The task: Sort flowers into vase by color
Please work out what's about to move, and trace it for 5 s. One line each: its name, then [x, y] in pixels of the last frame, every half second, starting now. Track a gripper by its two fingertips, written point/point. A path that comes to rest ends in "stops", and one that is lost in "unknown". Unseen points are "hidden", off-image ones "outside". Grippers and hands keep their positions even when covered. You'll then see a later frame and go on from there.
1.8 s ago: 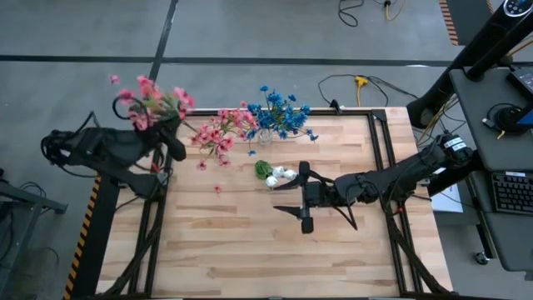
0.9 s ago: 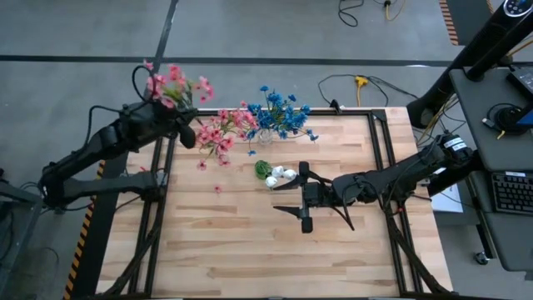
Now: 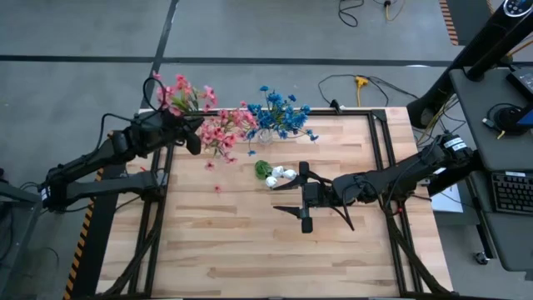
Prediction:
pink flower bunch: [187, 100] [196, 112] [209, 111] stops
robot's left gripper: [204, 119]/[204, 119] [202, 120]/[205, 123] [187, 121]/[195, 130] [169, 119]/[177, 129] [169, 123]/[170, 136] [174, 126]/[169, 141] [187, 143]/[179, 160] [192, 183]/[184, 202] [206, 235]/[197, 252] [218, 216]/[214, 224] [204, 205]/[204, 206]
robot's right gripper: [273, 205]/[273, 189] [273, 205]/[273, 189] [273, 205]/[273, 189] [274, 208]/[273, 192] [284, 204]/[283, 188] [304, 195]/[303, 178] [304, 195]/[303, 179] [304, 197]/[302, 181] [303, 198]/[302, 182] [311, 196]/[309, 181] [332, 180]/[332, 165]

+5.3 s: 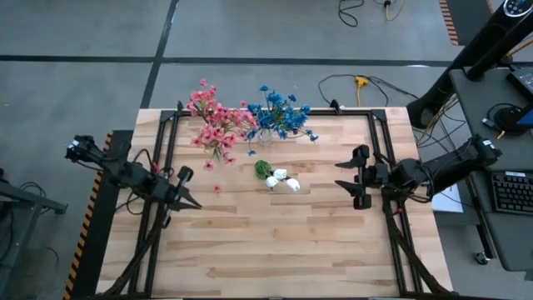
robot's left gripper: [201, 209]/[201, 209] [206, 195]/[206, 195] [207, 201]/[207, 201] [211, 196]/[211, 196] stops
robot's right gripper: [335, 179]/[335, 164] [350, 166]/[352, 153] [343, 171]/[345, 159] [340, 174]/[342, 162] stops

